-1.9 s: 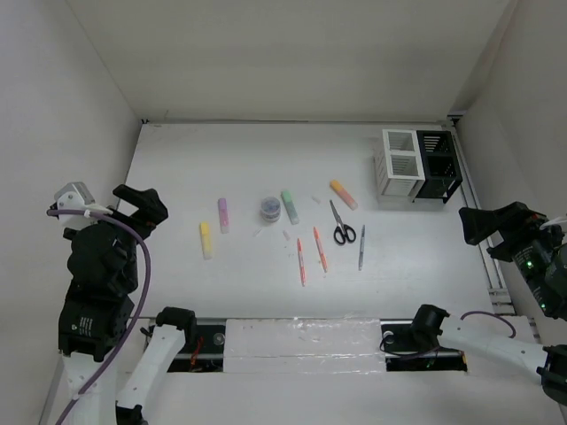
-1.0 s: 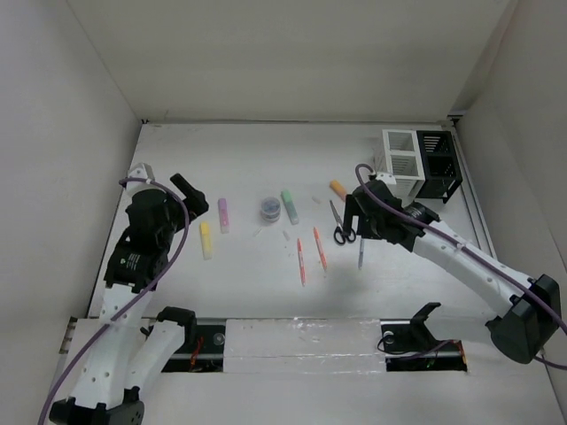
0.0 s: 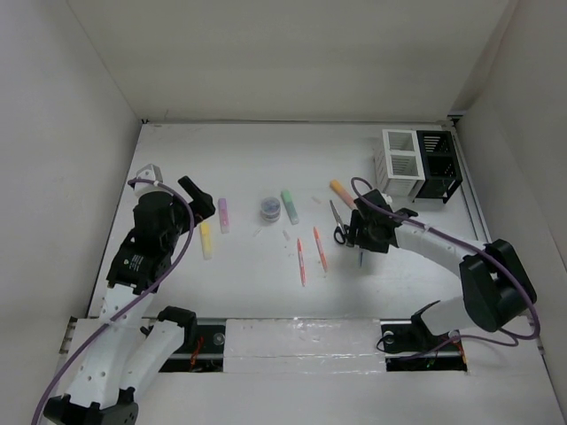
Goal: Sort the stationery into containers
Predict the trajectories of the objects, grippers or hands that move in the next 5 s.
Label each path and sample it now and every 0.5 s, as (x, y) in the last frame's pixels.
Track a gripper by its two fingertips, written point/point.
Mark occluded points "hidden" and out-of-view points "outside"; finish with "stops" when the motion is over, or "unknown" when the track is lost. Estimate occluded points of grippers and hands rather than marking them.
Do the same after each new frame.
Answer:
blue pen: (361, 247) (363, 246) (361, 244) (356, 234) (354, 233) (350, 241) (348, 243) (346, 245) stops
robot's left gripper: (179, 212)/(209, 196) (180, 212)/(212, 196) (178, 210)/(210, 194) (212, 210)/(243, 200) (240, 226)/(270, 229) (240, 235)/(263, 239) (252, 227)/(275, 235) (254, 227)/(272, 233) (259, 229)/(271, 233) (265, 231)/(269, 232) (266, 232)/(267, 232)
robot's right gripper: (350, 244)/(371, 249) (357, 248)/(369, 250) (363, 248)/(363, 248) (355, 229)/(355, 229) (353, 234)/(353, 234) (350, 243)/(350, 243) (349, 247)/(349, 247) (346, 248)/(346, 248) stops

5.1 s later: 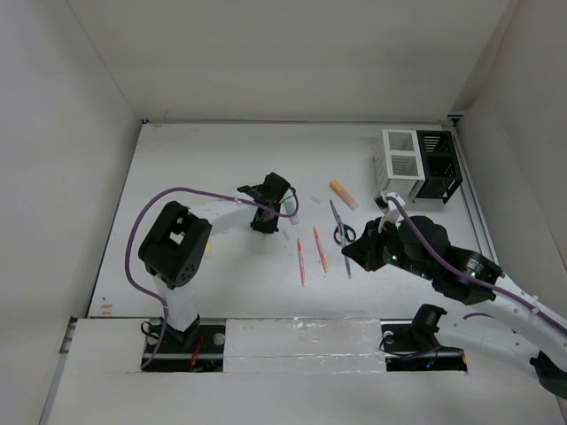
blue pen: (345, 246) (344, 241) (301, 242) (288, 233) (284, 222) (283, 214) (283, 212) stops
clear pen cap: hidden hidden (268, 162) (271, 164) (274, 166) (277, 168) stops
robot's left gripper: (265, 232)/(267, 232) (262, 208)/(264, 208) (264, 151)/(266, 151) (274, 160)/(275, 160) (272, 157)/(273, 157) (273, 159)/(275, 159) (277, 162)/(278, 162) stops
robot's right gripper: (343, 248)/(343, 248) (343, 243)/(343, 243) (298, 246)/(298, 246) (278, 236)/(278, 236) (280, 224)/(280, 224) (283, 216)/(283, 216) (282, 215)/(282, 215) (282, 214)/(282, 214) stops

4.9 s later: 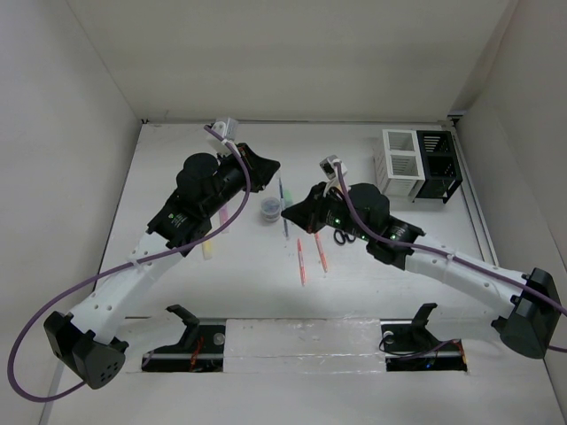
blue pen: (283, 208) (283, 205) (284, 201) (283, 198) (282, 195) (279, 194) (279, 183) (352, 137) (422, 112) (447, 106) hidden
clear pen cap: (279, 171) (281, 174) (280, 171) (279, 168) (277, 165) (275, 165) (276, 156) (354, 116) (418, 99) hidden hidden
robot's left gripper: (276, 162)/(278, 162) (279, 165)/(280, 165) (280, 165)/(281, 165) (277, 159)/(279, 159) (276, 155)/(278, 156) (274, 158)/(276, 158) (241, 153)/(273, 153) (228, 184)/(263, 179) (223, 196)/(257, 194) (224, 196)/(258, 195) (228, 200)/(262, 199)
robot's right gripper: (283, 211)/(283, 211) (282, 206)/(282, 206) (283, 204)/(283, 204) (282, 197)/(282, 197) (282, 193)/(282, 193) (277, 197)/(277, 197) (274, 186)/(274, 186) (358, 134)/(358, 134) (419, 118)/(419, 118) (447, 116)/(447, 116) (447, 127)/(447, 127)

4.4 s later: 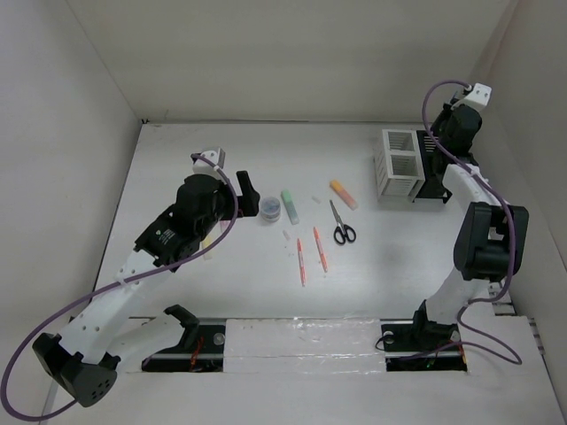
blue pen: (447, 106) hidden hidden hidden hidden (439, 143) stops
orange pen: (320, 249) (320, 249) (320, 249) (320, 249) (320, 249) (320, 249) (320, 249) (320, 249) (320, 249) (328, 236) (345, 214)
robot's left gripper: (224, 196)/(258, 195) (228, 200)/(262, 199) (228, 200)/(262, 199) (228, 200)/(262, 200) (221, 199)/(256, 196) (185, 196)/(215, 179) (183, 198)/(213, 180) (183, 200)/(214, 183) (185, 200)/(215, 183) (188, 200)/(218, 183) (251, 225)/(283, 213)
robot's right gripper: (445, 112)/(445, 112) (449, 125)/(449, 125) (442, 133)/(443, 133) (435, 135)/(446, 141) (406, 115)/(434, 125) (323, 179)/(352, 179) (311, 238)/(334, 234) (315, 249)/(331, 245) (317, 252)/(326, 250) (323, 249)/(323, 249) (344, 213)/(344, 213)

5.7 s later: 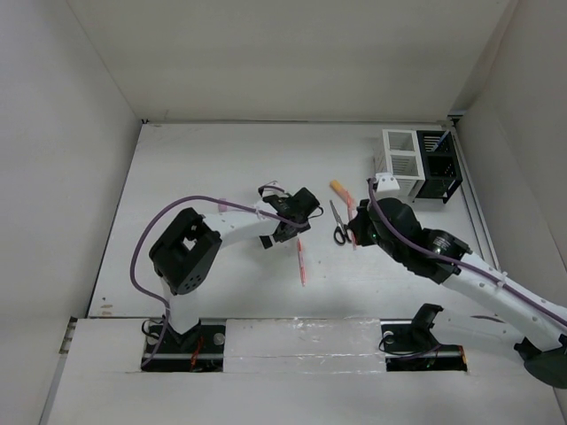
orange pen: (351, 220) (347, 220) (346, 221) (346, 222) (346, 222) (326, 222) (299, 221) (281, 224) (281, 223) (283, 217) (283, 217)
robot's left gripper: (272, 240)/(296, 229) (272, 238)/(292, 228) (274, 239)/(289, 233) (281, 236)/(285, 234) (284, 236)/(285, 235) (281, 183)/(283, 182) (257, 164)/(258, 164) (269, 171)/(270, 171) stops
robot's right gripper: (351, 223)/(351, 223) (347, 223)/(347, 223) (346, 224)/(346, 224) (347, 224)/(347, 224) (347, 225)/(347, 225) (339, 221)/(339, 221) (296, 230)/(296, 230) (280, 228)/(280, 228) (280, 227)/(280, 227) (284, 221)/(284, 221) (283, 221)/(283, 221)

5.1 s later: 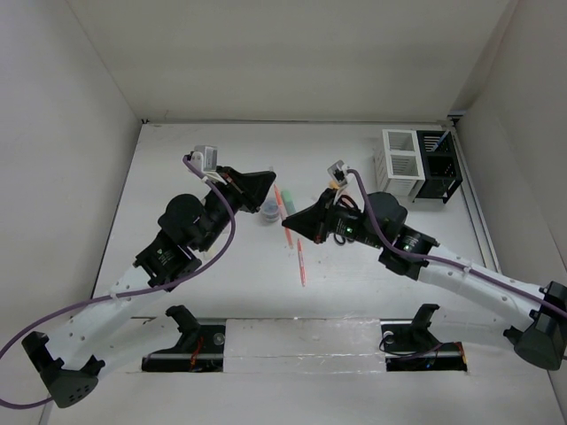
orange pen: (283, 217) (283, 216) (283, 216) (283, 217) (281, 216) (280, 215) (281, 214) (279, 209) (281, 207) (284, 205) (288, 205)
robot's left gripper: (271, 171)/(272, 172) (273, 173)/(275, 173) (270, 171)/(271, 171) (266, 169)/(267, 169) (269, 171)/(270, 171) (268, 172)/(270, 172) (268, 172)/(270, 172) (269, 175)/(271, 175) (273, 172)/(274, 173) (276, 171)/(277, 172) (282, 179)/(283, 179)
robot's right gripper: (283, 221)/(283, 221) (283, 219)/(283, 219) (282, 220)/(282, 220) (282, 221)/(282, 221) (280, 220)/(280, 220) (280, 219)/(280, 219) (280, 216)/(280, 216) (279, 210)/(279, 210) (281, 208)/(281, 208) (283, 204)/(283, 204) (288, 191)/(288, 191)

